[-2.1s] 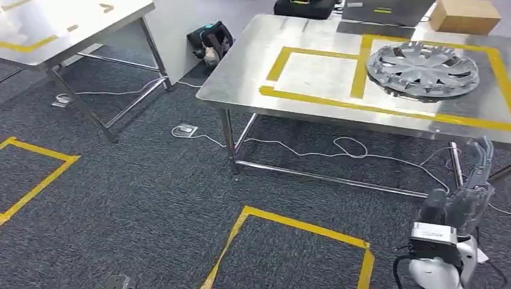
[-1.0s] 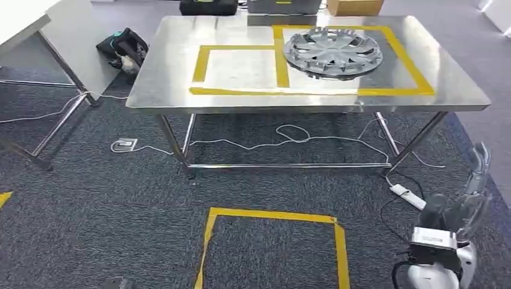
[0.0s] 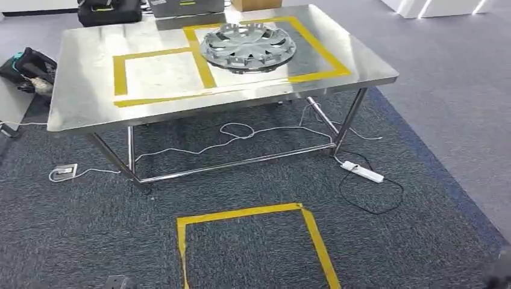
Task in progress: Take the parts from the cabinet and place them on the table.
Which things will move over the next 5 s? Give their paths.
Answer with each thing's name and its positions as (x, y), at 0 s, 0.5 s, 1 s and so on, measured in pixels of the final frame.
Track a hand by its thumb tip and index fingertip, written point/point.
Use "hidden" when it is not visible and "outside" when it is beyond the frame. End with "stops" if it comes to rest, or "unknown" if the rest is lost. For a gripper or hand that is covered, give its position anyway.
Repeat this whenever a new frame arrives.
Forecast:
human hand on the left: outside outside outside (496, 142)/(495, 141) (457, 123)/(456, 125) (419, 112)/(419, 113) (384, 101)/(383, 101) (351, 90)/(350, 91) (317, 83)/(316, 84) (284, 82)/(282, 82) (250, 80)/(249, 80)

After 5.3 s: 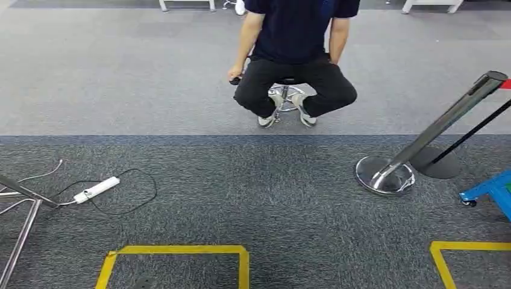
human hand on the left: (230, 79)/(228, 78) (192, 82)/(190, 82) (161, 86)/(159, 84) (127, 93)/(124, 91) (90, 103)/(85, 100) (52, 116)/(46, 113) (21, 129)/(14, 125) outside outside outside outside

